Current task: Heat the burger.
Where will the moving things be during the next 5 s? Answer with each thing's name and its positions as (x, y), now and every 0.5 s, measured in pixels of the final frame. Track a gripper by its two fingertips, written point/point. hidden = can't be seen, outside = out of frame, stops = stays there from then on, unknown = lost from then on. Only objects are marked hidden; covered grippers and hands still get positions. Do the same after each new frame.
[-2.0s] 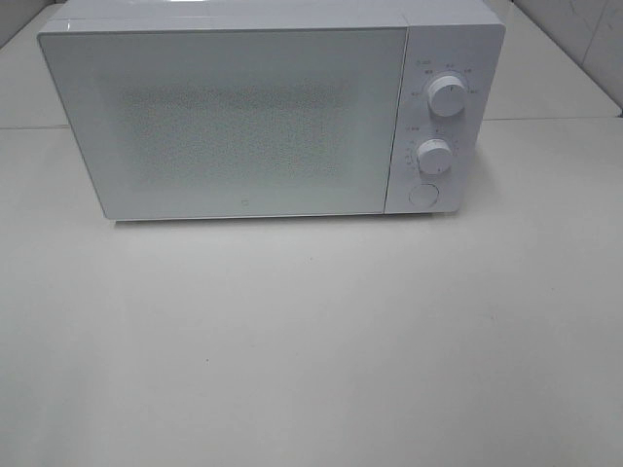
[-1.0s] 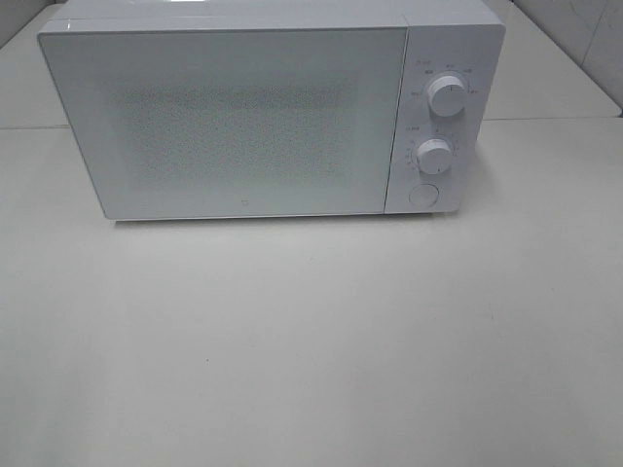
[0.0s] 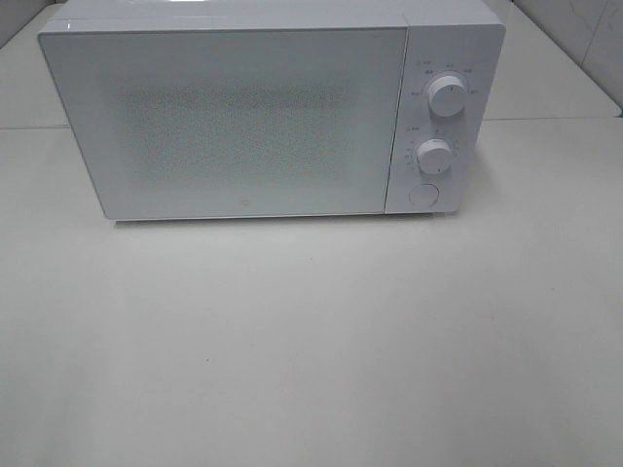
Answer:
white microwave door: (237, 125) (237, 125) (237, 125) (237, 125) (237, 125) (237, 125) (237, 125) (237, 125) (237, 125) (237, 125) (225, 156)
right gripper: outside outside outside outside (567, 204)/(569, 213) (481, 206)/(482, 215) (445, 192)/(447, 201) (426, 194)/(428, 202) (417, 190)/(418, 198) stops

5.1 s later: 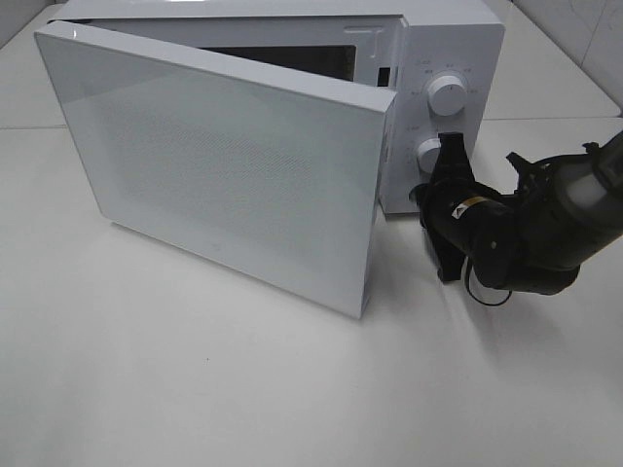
white microwave door: (221, 165) (189, 191) (157, 217) (144, 228) stops
right gripper: (415, 190)/(417, 198) (419, 194)/(421, 202) (424, 199)/(426, 206) (428, 196)/(431, 219) (442, 200)/(449, 241) (474, 204)/(471, 247) (500, 202)/(487, 252) (494, 188)/(479, 267) (467, 154)/(454, 236) (406, 141)/(400, 222) (346, 135)/(344, 214)

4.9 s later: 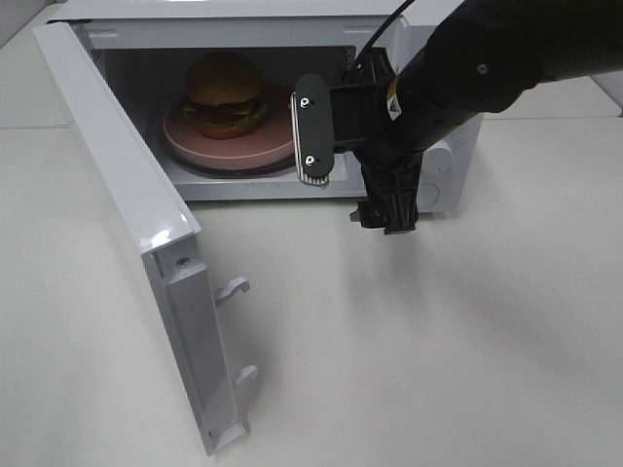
pink plate: (239, 126) (239, 126) (239, 126) (239, 126) (239, 126) (239, 126) (253, 124) (266, 122) (264, 131) (261, 145) (257, 149)
burger: (225, 95) (225, 95) (225, 95) (225, 95) (225, 95) (225, 95) (248, 92) (271, 90) (270, 97) (266, 107) (262, 106)
right gripper: (352, 136)/(351, 216) (319, 130)/(316, 206) (286, 123)/(281, 197) (272, 114)/(266, 184) (274, 127)/(268, 190) (273, 149)/(270, 186) (279, 150)/(278, 173) (286, 148)/(285, 162) (286, 156)/(286, 170) (290, 170)/(288, 184) (296, 174)/(293, 188)

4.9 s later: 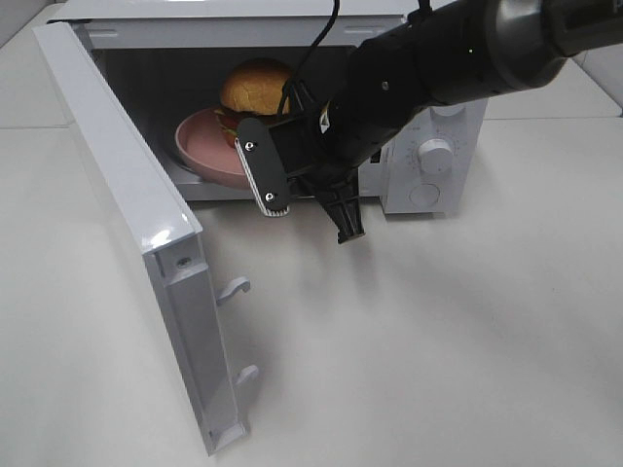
pink plate: (257, 147) (258, 156) (280, 189) (310, 181) (363, 189) (438, 203) (506, 202) (572, 197) (608, 160) (617, 185) hidden
burger: (262, 105) (264, 112) (282, 143) (313, 131) (361, 131) (431, 138) (505, 144) (579, 151) hidden hidden hidden
right gripper: (295, 171)/(292, 185) (298, 185)/(295, 198) (329, 217)/(326, 231) (356, 219)/(355, 233) (411, 244)/(416, 258) (488, 264)/(498, 284) outside outside outside outside outside

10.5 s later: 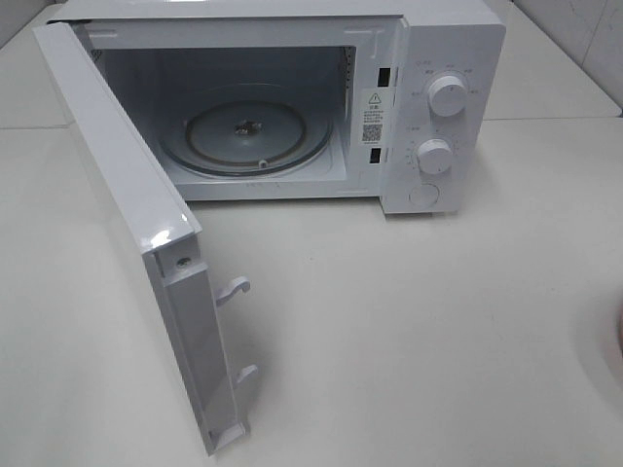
white microwave door: (144, 228) (144, 228) (144, 228) (144, 228) (144, 228) (144, 228) (144, 228) (144, 228) (169, 210) (218, 165) (235, 139)
left gripper: outside outside outside outside outside outside outside (29, 128)/(34, 142) (91, 140)/(95, 153) (150, 129)/(153, 142) (177, 111)/(180, 124)

